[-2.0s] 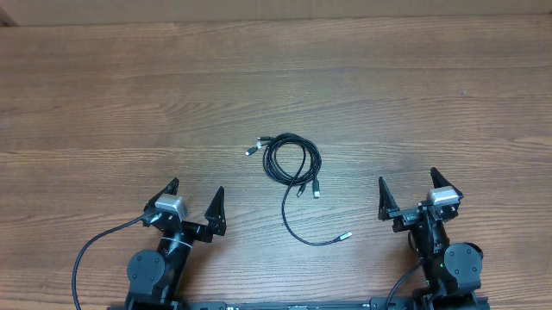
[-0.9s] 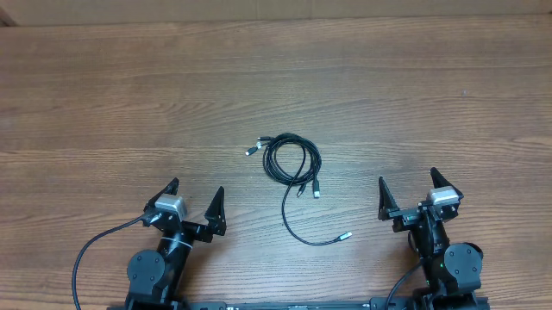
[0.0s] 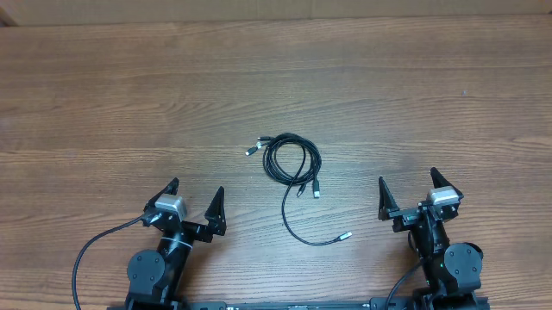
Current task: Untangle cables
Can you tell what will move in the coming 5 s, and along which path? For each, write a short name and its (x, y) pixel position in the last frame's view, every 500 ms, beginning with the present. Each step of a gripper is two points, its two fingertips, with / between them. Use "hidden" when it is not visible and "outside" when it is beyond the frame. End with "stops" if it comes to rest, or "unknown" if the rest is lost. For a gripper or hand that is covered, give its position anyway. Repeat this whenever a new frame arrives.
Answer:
robot's left gripper: (179, 180)/(220, 187) (179, 180)/(220, 187) (179, 180)/(220, 187) (178, 180)/(219, 187) (177, 181)/(219, 187) (177, 181)/(218, 187) (175, 181)/(217, 186) (183, 181)/(224, 190) (162, 187)/(208, 194) (160, 189)/(207, 194) (168, 232)/(211, 232)

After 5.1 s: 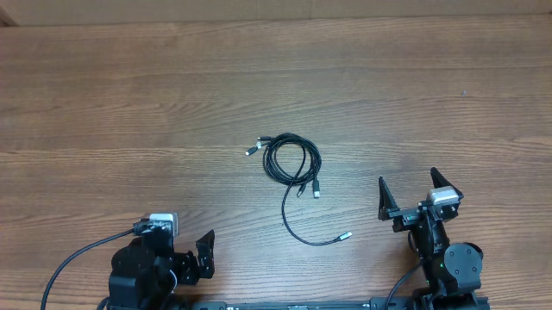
robot's left gripper: (168, 232)/(211, 233) (168, 232)/(211, 233) (168, 232)/(211, 233) (168, 232)/(211, 233) (168, 232)/(211, 233) (161, 232)/(206, 232) (160, 232)/(205, 231) (160, 232)/(205, 231) (160, 232)/(205, 231) (155, 232)/(201, 230) (168, 215)/(212, 216)

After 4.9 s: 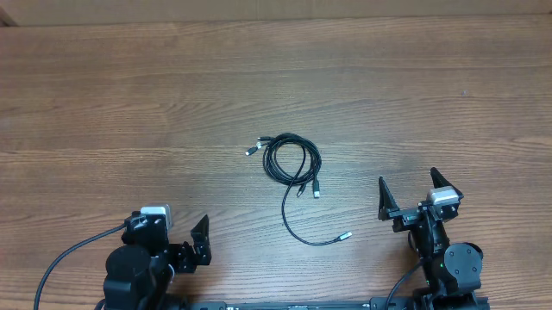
robot's left gripper: (160, 217)/(206, 217) (182, 211)/(222, 215) (184, 205)/(227, 215) (185, 159)/(233, 173) (221, 136)/(222, 136) (246, 139)/(246, 139) (264, 146)/(273, 145) (263, 155)/(276, 155) (263, 154)/(274, 154) (261, 155)/(272, 155) (258, 162)/(271, 162)
robot's right gripper: (383, 179)/(430, 170) (383, 179)/(430, 170) (382, 180)/(428, 170) (365, 192)/(399, 180) (367, 170)/(406, 168) (361, 162)/(369, 164) (347, 154)/(360, 158) (321, 157)/(337, 161) (314, 164)/(334, 172) (310, 160)/(330, 169) (306, 159)/(333, 171)

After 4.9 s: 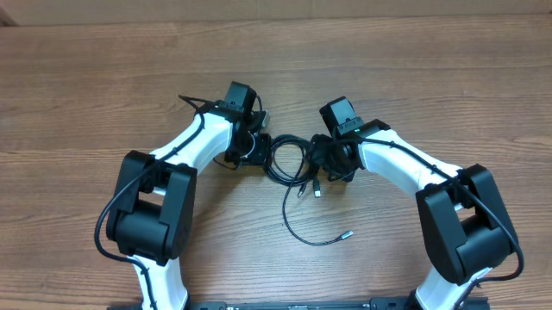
coiled black cable bundle: (293, 171) (294, 171) (292, 172) (286, 178) (278, 187) (270, 195) (261, 211) (258, 214) stops
robot's left gripper: (258, 161)/(271, 161) (258, 162)/(273, 162) (261, 164)/(268, 163) (261, 172)/(263, 172) (250, 185)/(250, 185) (240, 193)/(240, 193) (229, 209)/(229, 209) (221, 178)/(239, 176) (221, 186)/(237, 185) (226, 191)/(241, 189) (230, 192)/(245, 192)
robot's right gripper: (307, 159)/(332, 170) (304, 158)/(335, 171) (311, 162)/(331, 171) (317, 168)/(324, 171) (305, 177)/(311, 179) (285, 193)/(294, 195) (273, 191)/(299, 196) (266, 190)/(303, 196) (280, 193)/(295, 196) stops

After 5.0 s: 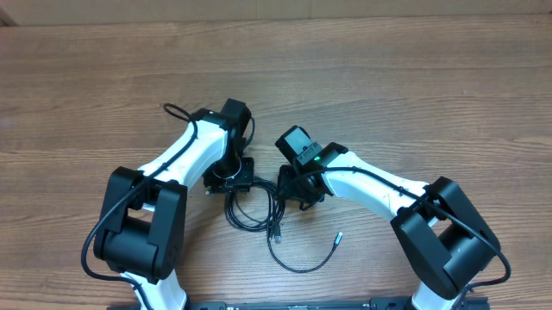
coiled black cable bundle: (260, 215) (260, 215) (261, 213) (265, 206) (266, 204) (266, 203) (266, 201) (268, 191) stops
robot's left gripper: (230, 192)/(245, 192) (227, 192)/(251, 191) (234, 187)/(248, 187) (248, 166)/(249, 166) (246, 164)/(249, 164) (239, 170)/(249, 172) (236, 183)/(248, 183) (240, 180)/(241, 180) (241, 173)/(247, 174) (234, 188)/(249, 188) (229, 185)/(253, 183)
robot's right gripper: (281, 194)/(294, 196) (280, 194)/(295, 196) (280, 193)/(295, 196) (278, 192)/(294, 194) (275, 192)/(293, 193) (281, 178)/(293, 179) (286, 188)/(301, 189) (284, 187)/(300, 189) stops

